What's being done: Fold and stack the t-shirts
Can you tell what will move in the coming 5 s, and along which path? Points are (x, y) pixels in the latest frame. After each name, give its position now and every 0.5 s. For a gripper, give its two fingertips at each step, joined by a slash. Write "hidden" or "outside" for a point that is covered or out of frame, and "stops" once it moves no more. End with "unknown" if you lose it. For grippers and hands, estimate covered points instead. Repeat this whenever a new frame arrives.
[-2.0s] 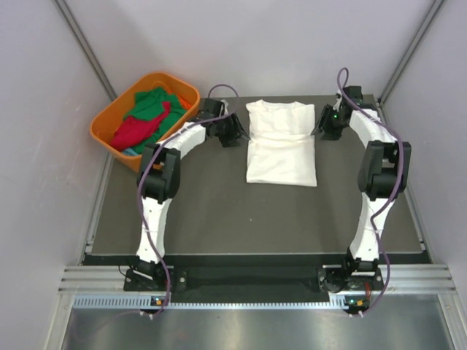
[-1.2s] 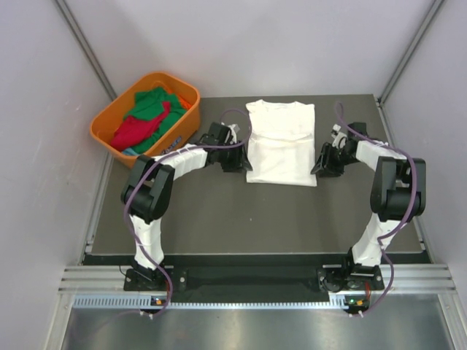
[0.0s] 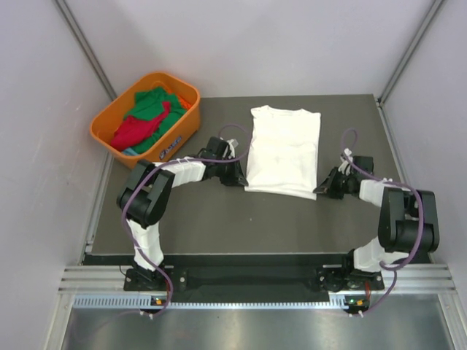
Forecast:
white t-shirt: (284, 152) (285, 154) (286, 156) (287, 158) (288, 160) stops
robot's left gripper: (245, 185)/(247, 184) (245, 187)/(248, 187) (247, 188)/(247, 188) (247, 193)/(247, 193) (239, 200)/(246, 198) (247, 147)/(255, 145) (252, 144)/(261, 142) (259, 138)/(259, 138) (252, 134)/(252, 134) (247, 132)/(247, 132) (244, 137)/(248, 136)
robot's right gripper: (315, 191)/(315, 191) (312, 189)/(317, 191) (318, 190)/(318, 190) (320, 198)/(320, 198) (323, 204)/(323, 204) (323, 179)/(331, 184) (326, 152)/(334, 157) (323, 124)/(327, 128) (317, 116)/(317, 117) (313, 109)/(315, 112) (340, 125)/(345, 130)

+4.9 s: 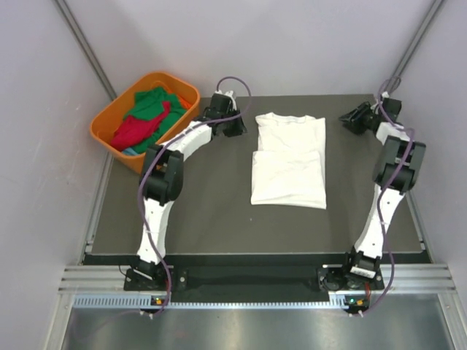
robot's left gripper: (246, 133)/(247, 133) (241, 178)/(249, 176) (248, 189)/(255, 187) (248, 192)/(255, 191) (247, 193)/(254, 192) (247, 194)/(254, 192) (247, 194)/(254, 192) (246, 194)/(253, 193) (245, 194)/(253, 193) (245, 199)/(253, 197) (246, 202)/(254, 200)
robot's right gripper: (337, 119)/(341, 124) (327, 175)/(331, 178) (322, 186)/(325, 189) (326, 183)/(326, 183) (325, 188)/(328, 190) (324, 187)/(327, 189) (324, 186)/(324, 186) (325, 186)/(325, 186) (325, 196)/(325, 196) (328, 193)/(328, 193) (329, 195)/(331, 196)

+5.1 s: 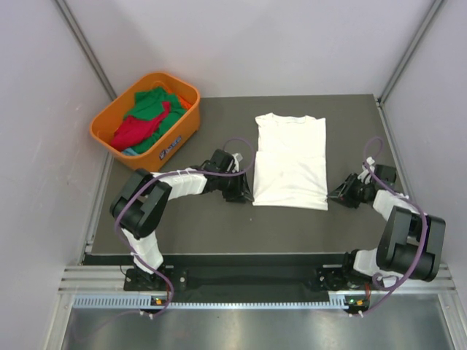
robot's left gripper: (246, 202)/(254, 200) (248, 202)/(256, 201) (252, 203)/(253, 203) (246, 199)/(251, 199) (246, 182)/(255, 181) (242, 197)/(252, 195) (245, 198)/(253, 196) (249, 204)/(257, 202) (247, 204)/(257, 201) (252, 214)/(262, 212) (252, 210)/(263, 206)
robot's right gripper: (329, 195)/(332, 197) (328, 200)/(332, 204) (329, 207)/(329, 207) (339, 213)/(339, 213) (333, 193)/(341, 202) (335, 182)/(342, 191) (325, 205)/(329, 214) (327, 213)/(327, 213) (332, 217)/(335, 223) (329, 215)/(331, 223) (330, 214)/(331, 216)

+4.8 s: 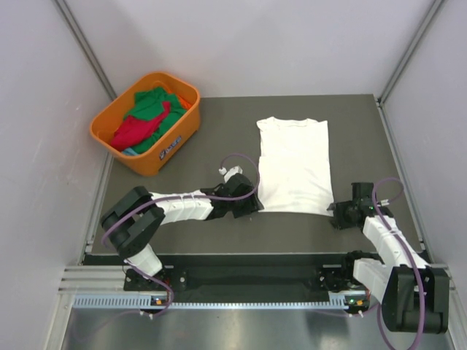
white t-shirt: (295, 166) (295, 167) (296, 168) (297, 169) (299, 171) (301, 174) (301, 169) (301, 159) (299, 149) stops
robot's left gripper: (251, 212)/(262, 208) (252, 210)/(262, 207) (255, 213)/(263, 211) (259, 212)/(259, 212) (262, 210)/(262, 210) (265, 217)/(265, 217) (266, 194)/(266, 194) (263, 147)/(263, 147) (262, 124)/(262, 124) (261, 112)/(263, 112) (257, 123)/(263, 122)
robot's right gripper: (330, 211)/(331, 220) (332, 216)/(332, 216) (332, 217)/(332, 217) (332, 216)/(332, 216) (337, 220)/(337, 220) (346, 221)/(346, 221) (349, 201)/(349, 201) (345, 153)/(345, 153) (332, 120)/(332, 120) (323, 115)/(325, 118) (321, 121)/(330, 128)

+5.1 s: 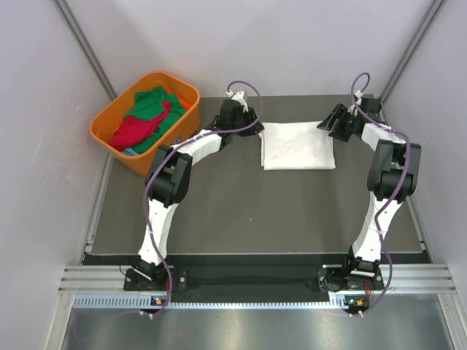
robot's left gripper: (257, 129)/(263, 128) (259, 144)/(266, 143) (261, 137)/(267, 136) (265, 136)/(266, 135) (262, 135)/(265, 133) (257, 137)/(263, 134) (257, 156)/(263, 154) (258, 162)/(264, 160) (262, 159)/(262, 159) (264, 158)/(264, 158) (254, 156)/(261, 153)
robot's right gripper: (318, 127)/(328, 134) (318, 134)/(328, 140) (320, 128)/(334, 136) (317, 128)/(322, 133) (317, 127)/(320, 132) (324, 126)/(333, 138) (327, 144)/(339, 156) (326, 151)/(335, 162) (328, 155)/(332, 160) (331, 159)/(331, 159) (331, 145)/(339, 151)

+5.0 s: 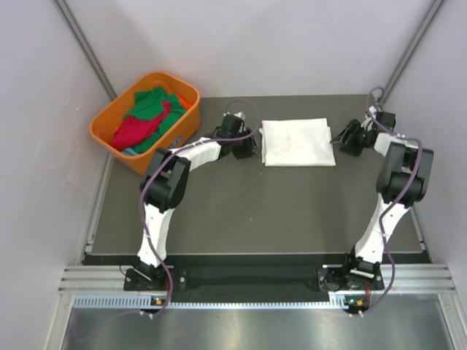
white t-shirt: (298, 143) (298, 143) (298, 143) (300, 141) (318, 129) (335, 119) (343, 116) stops
robot's left gripper: (253, 155)/(260, 153) (242, 159)/(249, 158) (243, 168)/(250, 167) (246, 169)/(253, 169) (248, 170)/(255, 170) (249, 170)/(256, 169) (252, 166)/(259, 165) (249, 158)/(257, 158) (237, 161)/(245, 161) stops
robot's right gripper: (332, 143)/(340, 149) (327, 128)/(333, 132) (322, 129)/(324, 130) (325, 127)/(325, 127) (345, 109)/(346, 109) (365, 106)/(365, 106) (372, 100)/(372, 100) (366, 92)/(384, 96) (330, 103)/(336, 104) (296, 121)/(296, 121) (302, 128)/(302, 128)

